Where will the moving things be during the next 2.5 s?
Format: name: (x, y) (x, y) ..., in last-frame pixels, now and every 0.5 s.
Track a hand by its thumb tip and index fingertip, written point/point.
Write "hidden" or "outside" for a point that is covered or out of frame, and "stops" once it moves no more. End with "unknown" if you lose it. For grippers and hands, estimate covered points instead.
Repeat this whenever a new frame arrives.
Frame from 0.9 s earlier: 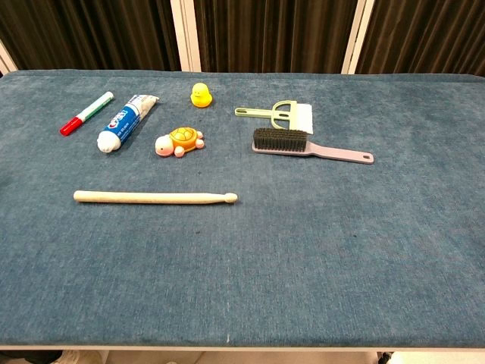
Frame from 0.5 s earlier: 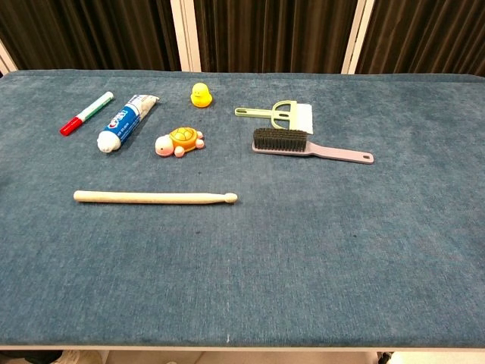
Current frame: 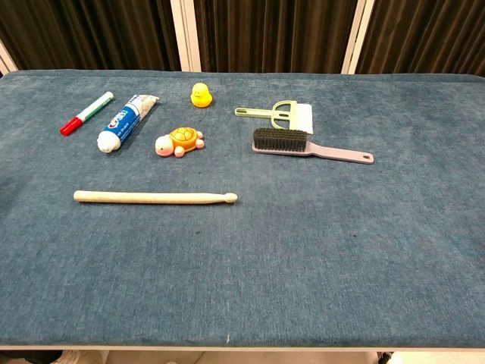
robot hand: outside (76, 179)/(108, 121) (108, 192)/(135, 142) (139, 203)/(156, 171) (152, 207)/(162, 186) (160, 212)/(164, 195)

